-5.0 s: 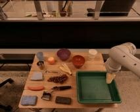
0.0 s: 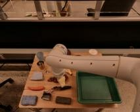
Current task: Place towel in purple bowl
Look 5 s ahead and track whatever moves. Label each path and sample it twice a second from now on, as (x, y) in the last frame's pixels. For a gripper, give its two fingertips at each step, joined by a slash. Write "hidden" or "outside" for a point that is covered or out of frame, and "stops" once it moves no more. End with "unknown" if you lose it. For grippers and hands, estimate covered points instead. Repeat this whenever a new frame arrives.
robot's right gripper: (61, 86)/(51, 73) (57, 86)/(47, 73) (54, 85)/(44, 72) (50, 84)/(40, 72) (47, 84)/(37, 72) (45, 84)/(36, 72) (44, 85)/(34, 73) (41, 85)/(31, 74) (40, 86)/(31, 76) (40, 86)/(31, 76) (36, 84)/(27, 75)

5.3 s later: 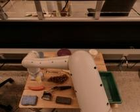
gray folded towel: (37, 76) (37, 75) (38, 75) (38, 74) (38, 73) (39, 73) (39, 72) (40, 71) (40, 71) (41, 70) (41, 69)
robot's right gripper: (38, 84)/(29, 74) (40, 81)/(31, 72) (39, 82)/(30, 73) (40, 82)/(32, 73) (41, 81)/(34, 74) (40, 80)/(36, 76) (38, 77)/(36, 76) (38, 76)/(37, 75) (40, 74)/(39, 74) (42, 72)/(41, 71) (42, 72)/(41, 71)

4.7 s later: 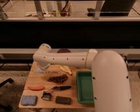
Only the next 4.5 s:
gray folded towel: (41, 70) (41, 69) (42, 68) (42, 66) (43, 65) (43, 64) (44, 63) (44, 62) (45, 61) (46, 60)
robot's right gripper: (43, 72)/(42, 71) (44, 71)/(43, 70) (44, 70)/(44, 69) (47, 69)/(46, 68) (47, 68)/(46, 67) (46, 67)/(45, 66) (46, 66)/(46, 65) (48, 65)/(47, 64) (46, 64)/(46, 63) (48, 63)/(47, 62)

